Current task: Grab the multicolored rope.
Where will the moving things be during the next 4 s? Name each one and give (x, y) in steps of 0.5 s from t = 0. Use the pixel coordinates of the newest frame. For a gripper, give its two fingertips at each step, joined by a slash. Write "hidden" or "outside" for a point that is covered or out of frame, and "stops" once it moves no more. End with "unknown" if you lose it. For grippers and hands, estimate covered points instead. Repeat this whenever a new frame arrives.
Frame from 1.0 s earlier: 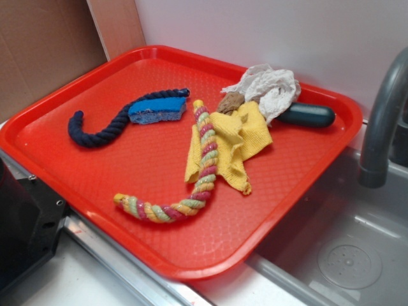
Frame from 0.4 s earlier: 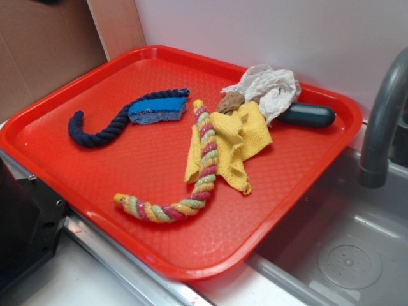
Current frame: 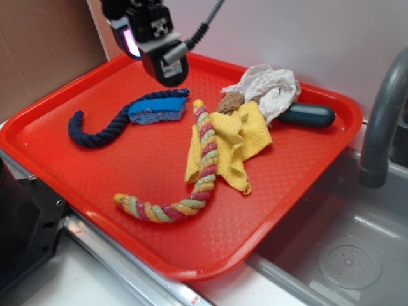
multicolored rope: (189, 178) (189, 178) (189, 178) (189, 178) (189, 178) (185, 182) (180, 187) (166, 164) (113, 56)
robot's right gripper: (153, 60)/(179, 79) (201, 102)/(226, 129) (272, 180)/(291, 228) (175, 118)/(203, 164) (178, 196)/(203, 240) (161, 212)/(182, 253) (158, 226)/(169, 248) (159, 191)/(167, 207) (103, 24)/(118, 32)

